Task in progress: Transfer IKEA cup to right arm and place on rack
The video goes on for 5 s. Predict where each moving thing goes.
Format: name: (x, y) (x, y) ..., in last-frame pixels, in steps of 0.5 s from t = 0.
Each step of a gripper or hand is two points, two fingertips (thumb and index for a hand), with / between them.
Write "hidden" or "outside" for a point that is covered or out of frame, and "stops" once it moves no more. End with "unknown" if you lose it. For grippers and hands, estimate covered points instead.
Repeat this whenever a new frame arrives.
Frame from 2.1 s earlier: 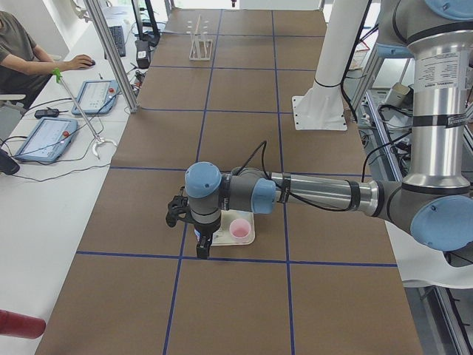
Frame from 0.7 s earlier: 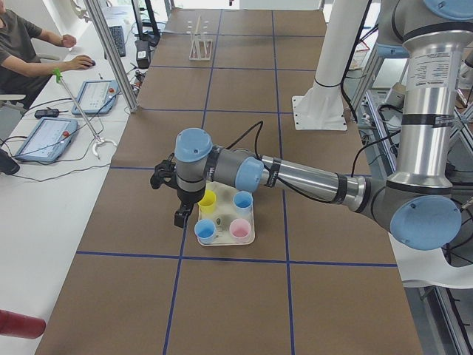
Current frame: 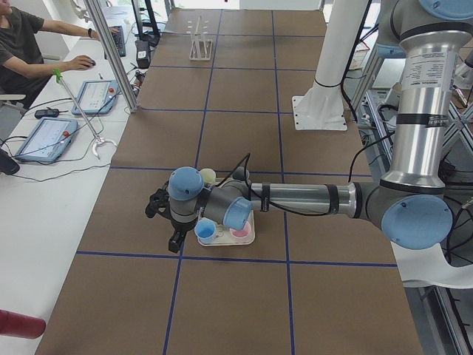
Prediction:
light blue cup: (205, 231) (205, 231) (205, 231) (205, 231) (205, 231) (205, 229) (203, 225) (170, 211) (130, 193) (133, 146) (150, 97)
hand on the right: (109, 36)/(118, 32) (109, 37)/(118, 33) (108, 39)/(116, 36) (104, 44)/(111, 42) (101, 48)/(107, 47) (99, 51)/(105, 50) (99, 52)/(105, 50) (98, 50)/(105, 48) (98, 48)/(104, 44) (97, 48)/(104, 44) (87, 49)/(94, 47)
robot's left gripper: (178, 246)/(190, 223) (187, 242)/(194, 219) (193, 243)/(200, 222) (197, 244)/(202, 225) (199, 243)/(203, 229) (203, 239)/(205, 234) (203, 231)/(203, 230) (169, 230)/(169, 229) (131, 199)/(131, 199) (131, 154)/(131, 154) (158, 95)/(158, 94)
robot's right gripper: (226, 3)/outside (226, 3)/outside (225, 3)/outside (225, 2)/outside (225, 2)/outside (225, 2)/outside (225, 1)/outside outside outside (190, 2)/(195, 3) (186, 8)/(193, 15)

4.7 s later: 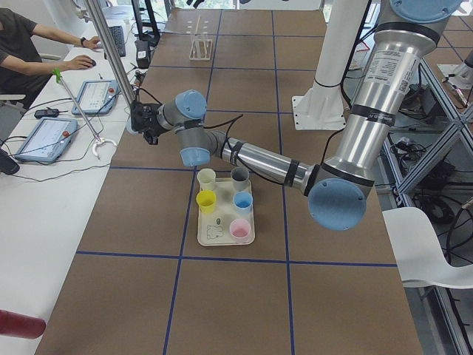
light blue cup: (134, 124) (163, 75) (177, 50) (179, 45) (185, 36) (193, 31) (198, 28) (200, 26) (200, 25) (198, 23) (194, 18)
hand on the left: (88, 59)/(95, 63) (75, 54)/(82, 57) (64, 58)/(69, 62) (56, 67)/(59, 71) (55, 67)/(58, 71) outside outside outside outside outside outside
hand on the right: (97, 48)/(104, 44) (79, 50)/(85, 49) outside outside outside outside outside outside outside outside outside
robot's left gripper: (142, 130)/(142, 130) (172, 73)/(172, 73) (180, 60)/(180, 60) (183, 54)/(183, 53) (190, 44)/(190, 43) (198, 38)/(198, 38) (203, 35)/(203, 34) (205, 33)/(204, 32) (205, 33)/(204, 32) (208, 39)/(202, 28) (209, 41)/(201, 27)
robot's right gripper: (188, 6)/(194, 9) (185, 8)/(192, 17) (188, 11)/(194, 25) (191, 13)/(197, 29) (192, 14)/(197, 31) (192, 15)/(197, 31) (190, 16)/(196, 33) (190, 16)/(196, 33) (190, 18)/(195, 32) (189, 18)/(193, 30) (180, 5)/(184, 18)

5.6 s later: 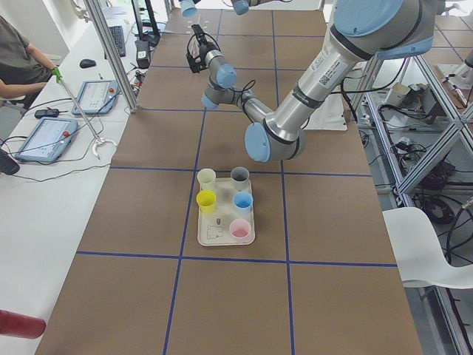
light blue cup: (188, 7) (199, 2) (206, 2) (213, 3) (212, 9) (211, 12) (209, 14) (208, 16) (207, 22) (207, 28) (207, 29)
robot's left gripper: (199, 44)/(194, 26) (181, 61)/(179, 39) (171, 78)/(171, 53) (172, 85)/(173, 61) (173, 88)/(173, 64) (173, 89)/(174, 66) (173, 90)/(173, 66) (174, 92)/(174, 69) (173, 93)/(174, 69) (167, 94)/(169, 69) (152, 117)/(160, 93)
robot's right gripper: (178, 1)/(183, 7) outside outside (205, 1)/outside (204, 10)/(208, 4) (203, 13)/(206, 7) (201, 16)/(204, 10) (201, 17)/(204, 11) (201, 17)/(205, 10) (204, 17)/(206, 10) (209, 13)/(211, 10)

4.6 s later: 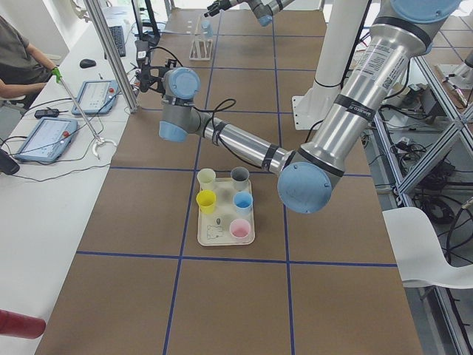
yellow cup: (206, 201) (206, 201) (206, 201) (206, 201) (206, 201) (206, 201) (208, 202) (201, 194) (188, 178) (174, 161) (162, 129)
robot's left gripper: (164, 95)/(167, 70) (149, 122)/(159, 99) (132, 159)/(145, 139) (162, 205)/(174, 187) (187, 211)/(198, 194) (197, 214)/(207, 197) (202, 211)/(205, 206) (204, 208)/(204, 207) (202, 192)/(203, 191) (174, 167)/(174, 166) (152, 131)/(152, 130)
robot's right gripper: (205, 16)/(207, 10) (210, 12)/(212, 10) (211, 8)/(214, 10) (209, 6)/(212, 11) stops

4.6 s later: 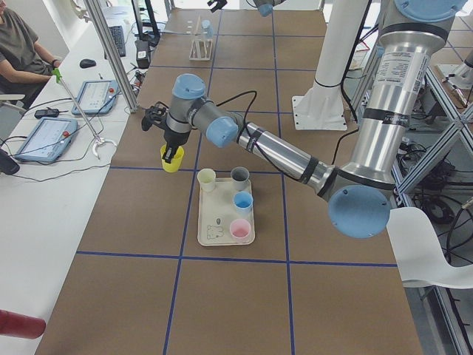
yellow cup: (171, 158) (161, 123) (156, 91) (172, 67) (186, 46) (186, 45) (189, 44) (195, 42) (199, 40) (203, 40) (205, 39)
robot's left gripper: (168, 162)/(169, 161) (153, 126)/(153, 125) (159, 95)/(159, 95) (179, 67)/(179, 66) (189, 57)/(189, 56) (188, 57)/(188, 56) (196, 51)/(196, 50) (199, 50)/(199, 50) (205, 50)/(205, 49) (208, 48)/(208, 48) (210, 47)/(210, 47)
robot's right gripper: (208, 6)/(211, 12) (206, 6)/(209, 13) (203, 5)/(207, 14) (199, 9)/(203, 22) (198, 17)/(202, 32) (200, 27)/(204, 44) (199, 28)/(203, 45) stops

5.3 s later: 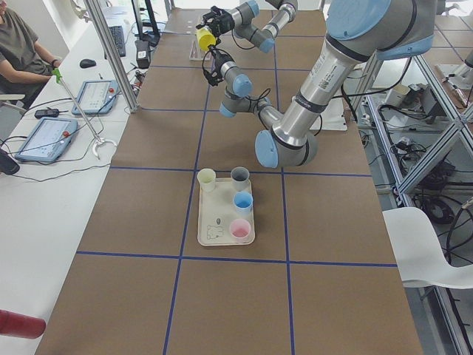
yellow cup: (205, 38) (204, 37) (200, 33) (188, 24) (187, 16) (186, 7) (185, 4) (186, 9) (188, 15) (189, 21) (191, 28)
robot's left gripper: (210, 47)/(210, 46) (210, 45)/(210, 45) (213, 52)/(206, 39) (207, 53)/(200, 38) (198, 56)/(194, 37) (199, 55)/(197, 35) stops
robot's right gripper: (197, 29)/(201, 46) (195, 32)/(198, 44) (191, 26)/(194, 39) (178, 17)/(181, 28) (171, 12)/(176, 17) (176, 3)/(180, 2) (178, 4)/outside (179, 12)/(183, 7) (181, 15)/(185, 10) stops

